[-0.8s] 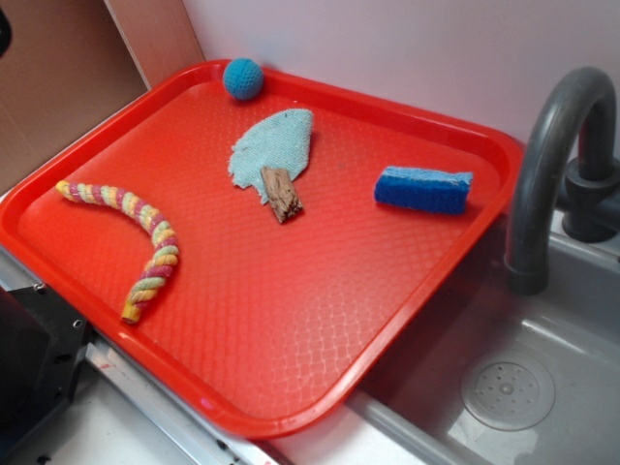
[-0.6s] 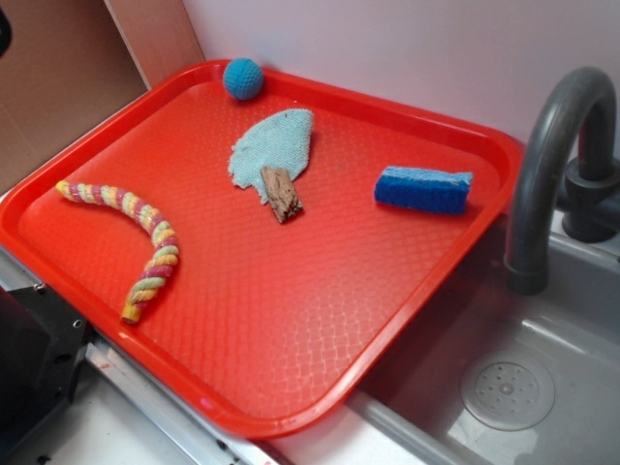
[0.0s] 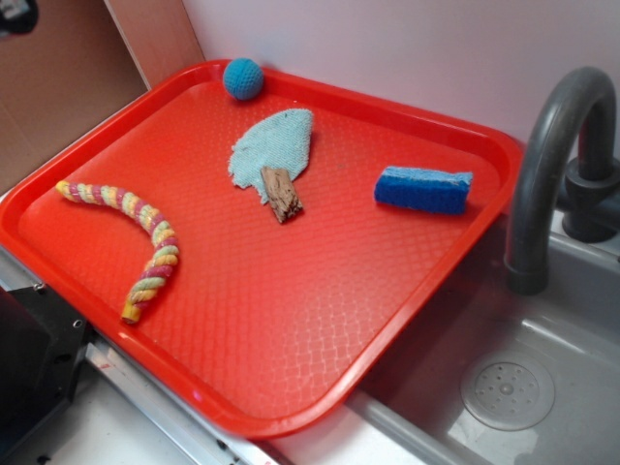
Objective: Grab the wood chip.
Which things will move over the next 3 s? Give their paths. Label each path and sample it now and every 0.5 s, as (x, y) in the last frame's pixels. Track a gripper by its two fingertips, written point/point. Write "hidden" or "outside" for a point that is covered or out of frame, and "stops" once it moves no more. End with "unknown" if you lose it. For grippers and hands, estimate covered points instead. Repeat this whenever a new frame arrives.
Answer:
brown wood chip: (281, 195) (281, 195) (281, 195) (281, 195) (281, 195) (291, 191) (300, 188)
robot's right gripper: outside/(25, 29) (57, 86)/(136, 42) (169, 122)/(244, 87) (224, 152)/(296, 126) (255, 189)/(326, 169) (277, 199)/(344, 180) (290, 200)/(331, 188)

